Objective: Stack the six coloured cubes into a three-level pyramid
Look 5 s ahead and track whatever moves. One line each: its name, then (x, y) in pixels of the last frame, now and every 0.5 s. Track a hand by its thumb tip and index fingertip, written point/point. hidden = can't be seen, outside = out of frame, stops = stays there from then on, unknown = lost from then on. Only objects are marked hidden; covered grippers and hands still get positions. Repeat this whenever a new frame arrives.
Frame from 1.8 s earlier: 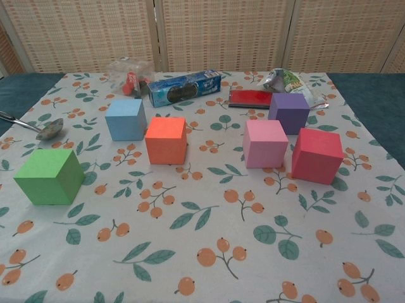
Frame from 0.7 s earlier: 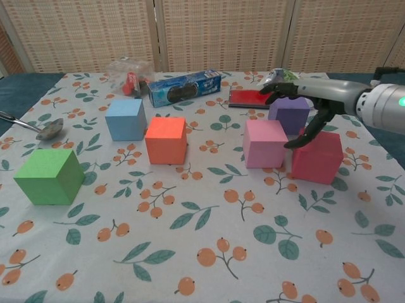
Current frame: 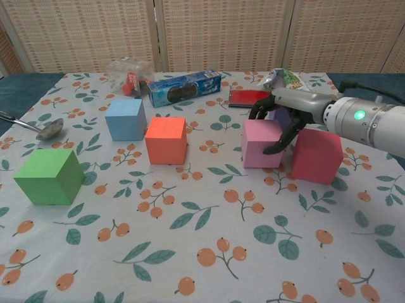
pink cube: (263, 143) (228, 144) (207, 140) (201, 140) (201, 139) (200, 140) stops
left robot hand: outside outside outside outside outside outside outside outside outside (22, 93)/(56, 41) (74, 100)/(102, 61)
right robot hand: (265, 151)/(249, 121) (228, 153)/(215, 121) (206, 148)/(196, 117) (200, 148)/(192, 117) (200, 147)/(191, 116) (198, 148)/(190, 117) (196, 150)/(187, 118) (197, 149)/(179, 107) (204, 138)/(185, 86) (320, 60)/(342, 16) (390, 57)/(400, 0)

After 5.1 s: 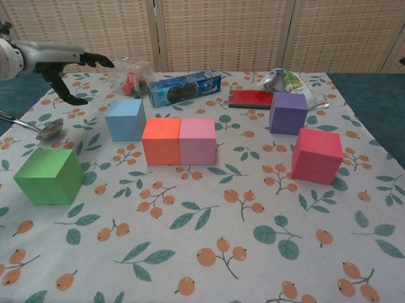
light blue cube: (126, 119) (126, 119) (126, 119) (116, 117) (106, 124) (119, 140) (128, 137) (130, 137) (132, 137) stops
left robot hand: (87, 102)/(113, 66) (109, 117)/(130, 88) (115, 119)/(134, 97) (107, 117)/(123, 97) (96, 127)/(115, 102) (109, 143)/(129, 116) (120, 140)/(137, 114) (122, 141)/(140, 115) (124, 141)/(141, 115) (125, 142)/(143, 116) (127, 141)/(144, 116)

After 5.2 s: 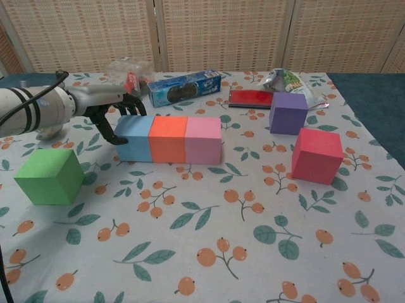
left robot hand: (127, 141)/(145, 116) (129, 140)/(147, 116) (129, 143)/(150, 111) (117, 135)/(141, 97) (97, 120)/(122, 81) (106, 127)/(128, 91) (124, 129)/(148, 95) (113, 121)/(135, 84) (45, 124)/(75, 82) (20, 178)/(56, 125) (28, 188)/(60, 140)

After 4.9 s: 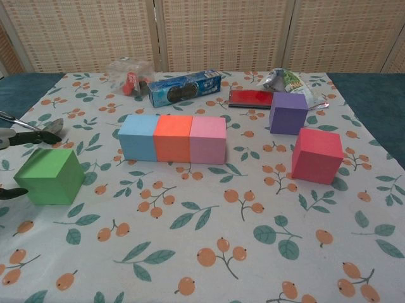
green cube: (51, 177) (50, 168) (94, 98) (142, 105) (152, 105) (152, 108) stops
left robot hand: (27, 191)/(61, 140) (34, 177)/(58, 141) (78, 104)/(99, 70) (132, 108)/(148, 80) (143, 109)/(156, 81) (144, 112)/(157, 84) (145, 113)/(159, 85) (145, 112)/(159, 85) (144, 115)/(162, 81) (143, 116)/(165, 76) (116, 108)/(138, 62)

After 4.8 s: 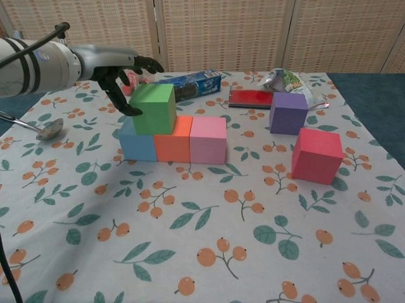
red cube: (317, 156) (317, 156) (317, 156) (317, 156) (317, 156) (299, 141) (269, 121) (216, 105) (205, 106) (197, 108) (192, 109)
left robot hand: (141, 113)/(163, 71) (78, 102)/(101, 49) (45, 126)/(72, 69) (34, 133)/(63, 72) (26, 135)/(56, 73) (16, 134)/(46, 71) (7, 133)/(34, 68) (0, 132)/(21, 68) (0, 133)/(16, 68) stops
right robot hand: outside outside (354, 168)/(336, 106) (332, 167)/(316, 118) (325, 170)/(310, 128) (308, 155)/(291, 114) (280, 134)/(261, 94) (226, 115)/(209, 78) (213, 116)/(198, 80) (205, 118)/(191, 82) (200, 119)/(187, 83)

